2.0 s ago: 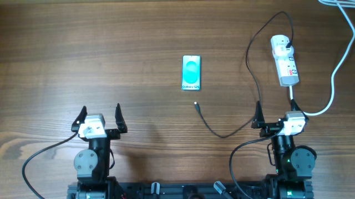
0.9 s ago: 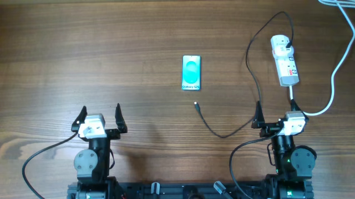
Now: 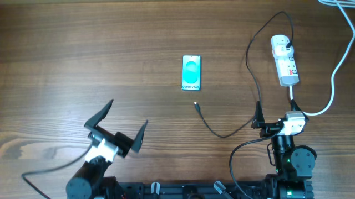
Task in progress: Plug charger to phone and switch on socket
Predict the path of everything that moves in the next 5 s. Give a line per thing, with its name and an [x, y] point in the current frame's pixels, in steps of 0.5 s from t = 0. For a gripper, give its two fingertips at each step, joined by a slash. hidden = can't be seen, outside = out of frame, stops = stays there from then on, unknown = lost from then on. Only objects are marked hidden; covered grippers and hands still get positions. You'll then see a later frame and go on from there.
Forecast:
robot's left gripper: [113, 99]/[145, 117] [116, 57]/[145, 80] [144, 37]/[175, 37] [163, 66]/[191, 60] [171, 70]/[196, 60] [178, 65]/[203, 64] [180, 66]/[204, 65] [182, 70]/[206, 70] [182, 72]/[205, 72] [180, 73]/[203, 74] [182, 74]/[203, 75]

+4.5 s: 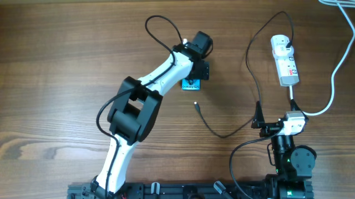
blue-screen smartphone: [191, 72] [191, 72] [190, 72] [190, 72] [190, 72] [190, 72] [192, 68] [194, 63] [196, 57] [195, 55] hidden
robot's left gripper: [180, 73]/[203, 74] [182, 74]/[203, 75] [180, 74]/[202, 74] [182, 74]/[201, 74] [184, 74]/[200, 74] [183, 74]/[200, 74] [189, 76]/[205, 74] [191, 72]/[203, 60] [193, 65]/[201, 48] [192, 62]/[199, 45] [193, 63]/[199, 45]
robot's right gripper: [259, 102]/[290, 100] [259, 102]/[290, 100] [259, 102]/[290, 100] [259, 102]/[290, 100] [259, 102]/[290, 100] [259, 102]/[290, 100] [259, 102]/[290, 100] [254, 102]/[277, 95] [254, 90]/[274, 91] [183, 77]/[211, 77] [187, 57]/[207, 59]

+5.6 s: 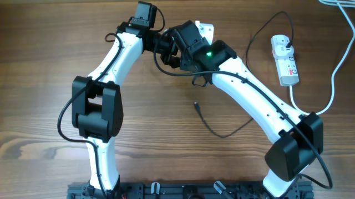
blue-screen smartphone: hidden hidden hidden hidden hidden hidden [183, 46] [176, 40] [169, 35] [159, 32] [147, 34]
robot's left gripper: [193, 61]/[199, 43] [192, 61]/[199, 43] [192, 61]/[199, 43] [190, 60]/[197, 40] [184, 55]/[188, 37] [187, 53]/[189, 38] [187, 51]/[189, 40] [189, 46]/[189, 46] [174, 43]/[174, 42] [154, 29]/[154, 29] [148, 34]/[149, 34]
robot's right gripper: [191, 56]/[204, 58] [192, 56]/[198, 56] [194, 55]/[197, 55] [196, 53]/[197, 53] [196, 48]/[197, 49] [195, 51]/[195, 51] [188, 49]/[188, 49] [189, 44]/[189, 48] [190, 45]/[210, 59] [196, 77]/[224, 76] [197, 109]/[208, 106]

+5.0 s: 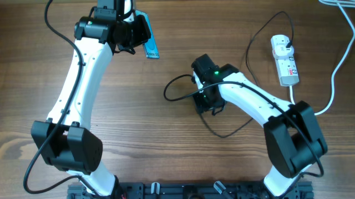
blue-screen smartphone: [147, 34] [147, 34] [148, 33] [154, 24] [163, 12] [171, 19] [181, 26] [182, 28] stops
black charger cable plug: [197, 107] hidden hidden hidden [188, 67] [184, 64] [184, 70] [184, 67] [184, 65] stops
robot's left gripper: [148, 34]/[149, 34] [148, 34]/[149, 34] [148, 34]/[149, 34] [160, 17]/[161, 17] [167, 6]/[167, 5] [174, 19]/[174, 18] [181, 26]/[182, 26] [185, 28]/[185, 27] stops
robot's right gripper: [197, 109]/[209, 106] [197, 115]/[203, 112] [198, 112]/[199, 112] [193, 98]/[194, 98] [185, 74]/[185, 73] [184, 73]/[184, 73] [185, 76]/[185, 76] [185, 75]/[185, 75] [185, 74]/[185, 74] [183, 72]/[183, 72] [182, 73]/[182, 73]

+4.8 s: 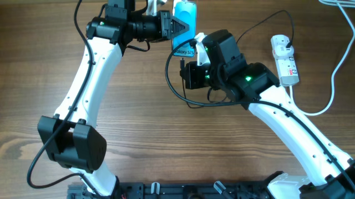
blue-screen smartphone: [184, 29] [184, 28] [185, 28] [185, 28] [183, 27] [178, 25] [177, 25] [177, 28] [174, 55] [187, 62] [190, 68]
black charger cable plug: [183, 63] [184, 61] [183, 61] [182, 61] [181, 61] [178, 59] [177, 58] [177, 59] [172, 81] [183, 87] [187, 91]
robot's left gripper: [187, 28]/[187, 28] [186, 27]/[187, 27] [187, 27]/[187, 27] [188, 27]/[188, 27] [185, 27]/[185, 26] [180, 25]/[180, 25] [180, 24]/[181, 24] [180, 28]/[180, 28] [177, 55]/[178, 55] [190, 62]/[190, 62] [195, 70]/[196, 70]
robot's right gripper: [182, 73]/[183, 73] [184, 71]/[184, 71] [183, 71]/[183, 71] [182, 70]/[182, 70] [182, 70]/[182, 70] [180, 67]/[180, 67] [178, 65]/[178, 65] [175, 57]/[191, 58] [211, 63]/[234, 69] [240, 62]/[263, 71] [240, 64]/[263, 72]

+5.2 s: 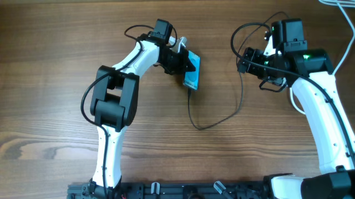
black charger cable plug: [189, 92] [190, 95] [195, 96] stops
robot's left gripper: [195, 70]/[195, 70] [192, 75]/[195, 73] [180, 72]/[194, 68] [129, 32]/[158, 26] [124, 44]/[153, 38] stops
robot's right gripper: [240, 64]/[263, 73] [240, 64]/[263, 73] [239, 64]/[264, 74] [298, 44]/[323, 61] [293, 60]/[314, 75] [295, 56]/[316, 71] [294, 57]/[314, 73] [293, 57]/[313, 73] [293, 57]/[312, 73] [292, 57]/[312, 73] [289, 60]/[309, 75]

